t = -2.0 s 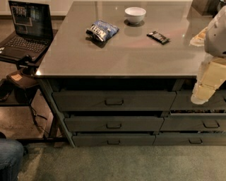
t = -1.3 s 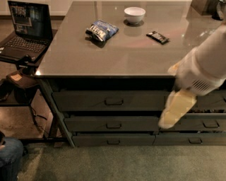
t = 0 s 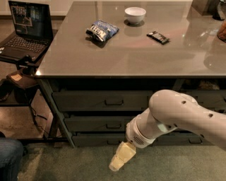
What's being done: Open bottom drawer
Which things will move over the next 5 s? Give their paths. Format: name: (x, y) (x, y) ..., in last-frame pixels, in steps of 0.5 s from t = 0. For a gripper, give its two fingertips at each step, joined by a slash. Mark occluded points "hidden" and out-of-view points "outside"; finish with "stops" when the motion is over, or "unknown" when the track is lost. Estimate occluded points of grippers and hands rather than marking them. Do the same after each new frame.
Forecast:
robot gripper with yellow fingers: (126, 129)/(113, 169) (140, 126)/(131, 165) (142, 125)/(136, 164) (138, 131)/(132, 167) (129, 148)/(121, 175) (122, 159)/(112, 180) (122, 159)/(111, 180) (131, 150)/(118, 177) (137, 143)/(121, 168) (142, 138)/(128, 166) (147, 130)/(136, 162)

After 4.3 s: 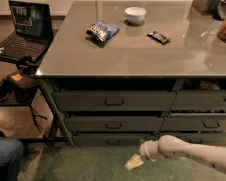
robot gripper with yellow fingers: (141, 140)/(126, 168) (146, 133)/(133, 163) (145, 133)/(133, 164) (142, 137)/(129, 167) (138, 141)/(125, 170) (139, 138)/(125, 166) (141, 136)/(126, 162) (139, 135)/(126, 161) (137, 132)/(125, 156) (136, 132)/(125, 153) (136, 132)/(125, 153)

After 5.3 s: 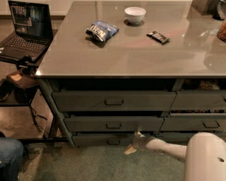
robot gripper with yellow fingers: (136, 132)/(125, 153) (138, 132)/(127, 153) (139, 132)/(127, 153) (138, 132)/(128, 148) (137, 133)/(130, 141) (137, 133)/(130, 142) (137, 133)/(130, 142) (136, 134)/(130, 144) (136, 134)/(131, 145) (136, 136)/(131, 145) (136, 138)/(132, 147)

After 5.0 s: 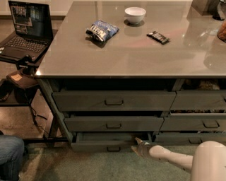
dark gray drawer with black handle: (113, 143) (113, 143) (113, 144) (113, 145) (113, 145) (113, 146) (113, 147) (113, 148) (113, 149) stops
robot gripper with yellow fingers: (136, 138)/(132, 147) (136, 140)/(132, 148) (136, 141)/(133, 150) (136, 144)/(133, 151) (136, 145)/(133, 152) (136, 146)/(134, 153) (136, 148)/(134, 155) (136, 151)/(134, 157) (137, 153)/(135, 160) (138, 155)/(136, 162) (138, 157)/(136, 163)

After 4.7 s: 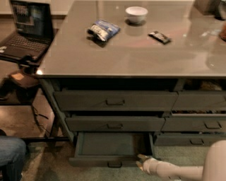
robot gripper with yellow fingers: (138, 156)/(137, 162) (138, 157)/(136, 164) (138, 160)/(137, 166) (139, 162)/(137, 168) (137, 165)/(137, 169) (137, 165)/(137, 169) (137, 165)/(137, 169) (138, 164)/(135, 173) (142, 156)/(134, 179) (145, 150)/(135, 180) (144, 150)/(135, 179)

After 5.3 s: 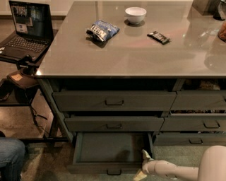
dark gray drawer with black handle: (113, 154) (113, 154) (113, 154) (113, 154) (113, 156) (113, 158) stops
robot gripper with yellow fingers: (143, 150)/(134, 180) (143, 151)/(135, 178) (140, 155)/(135, 174) (139, 159)/(135, 173) (139, 164)/(136, 175) (140, 167)/(137, 178) (141, 169)/(138, 180) (143, 173)/(141, 180) (145, 173)/(142, 180) (146, 171)/(141, 180) (148, 170)/(141, 180)

